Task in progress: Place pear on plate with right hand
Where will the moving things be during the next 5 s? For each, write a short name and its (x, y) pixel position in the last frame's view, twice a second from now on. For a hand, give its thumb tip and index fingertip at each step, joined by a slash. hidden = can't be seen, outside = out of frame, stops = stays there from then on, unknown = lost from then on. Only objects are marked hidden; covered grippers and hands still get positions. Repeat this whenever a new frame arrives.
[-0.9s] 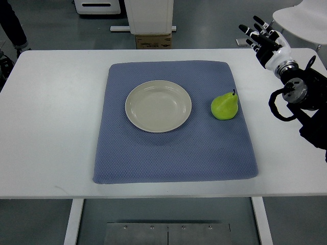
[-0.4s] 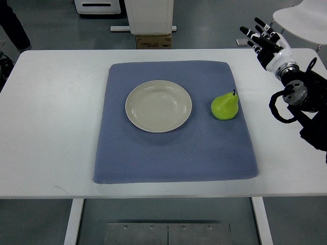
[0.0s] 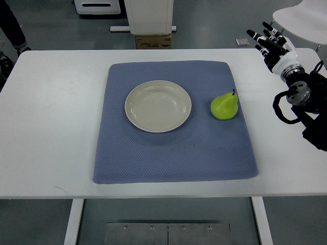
green pear: (225, 106) (225, 106) (225, 106) (225, 106) (225, 106) (225, 106) (225, 106) (225, 105) (224, 101) (237, 80) (217, 65)
right five-fingered robot hand: (247, 32)/(263, 23) (252, 44)/(265, 30) (256, 56)/(267, 36) (247, 77)/(255, 53) (234, 101)/(239, 72) (221, 119)/(223, 88) (217, 120)/(220, 90) (217, 119)/(218, 91) (217, 114)/(218, 89) (229, 94)/(232, 69) (210, 79)/(212, 53)

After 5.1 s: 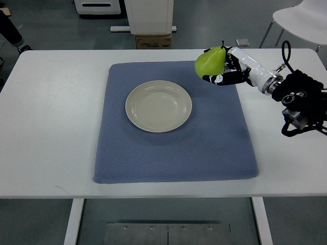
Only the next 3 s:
green pear: (211, 62) (156, 82) (157, 94) (156, 98) stops
right five-fingered robot hand: (203, 78)/(204, 51) (151, 98)/(149, 72) (152, 108)/(151, 83) (153, 112)/(152, 82) (172, 96)/(176, 72) (195, 75)/(205, 60) (217, 56)/(232, 50)

